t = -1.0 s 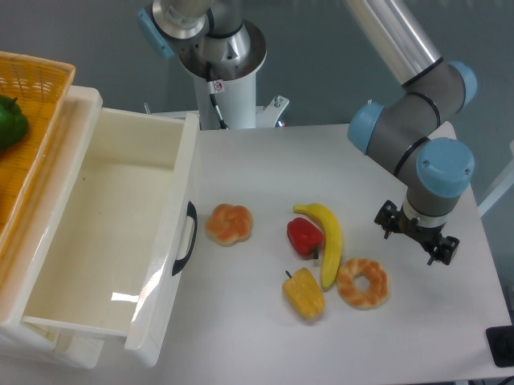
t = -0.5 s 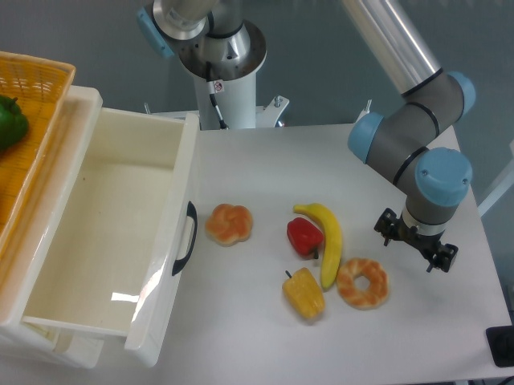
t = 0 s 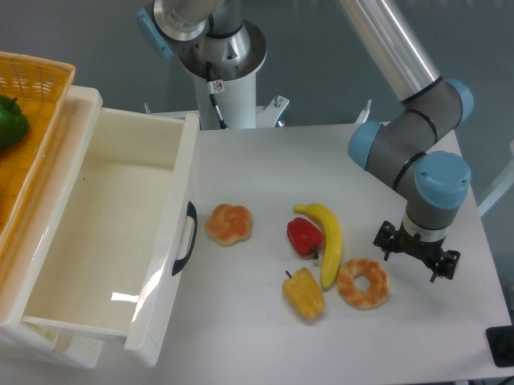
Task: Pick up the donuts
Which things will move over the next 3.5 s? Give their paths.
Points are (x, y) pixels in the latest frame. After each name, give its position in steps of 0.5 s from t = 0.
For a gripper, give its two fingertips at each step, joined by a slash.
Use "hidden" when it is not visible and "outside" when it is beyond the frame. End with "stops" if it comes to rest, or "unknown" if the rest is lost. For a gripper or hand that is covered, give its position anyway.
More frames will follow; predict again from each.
golden twisted ring donut: (362, 283) (362, 283) (362, 283) (363, 283) (370, 282) (391, 277) (411, 260) (427, 243)
gripper: (433, 278)/(389, 258) (436, 283)/(392, 266) (430, 299)/(384, 287) (413, 293)/(369, 283) (404, 286)/(382, 281) (404, 278)/(404, 278) (431, 261)/(431, 261) (449, 231)/(449, 231)

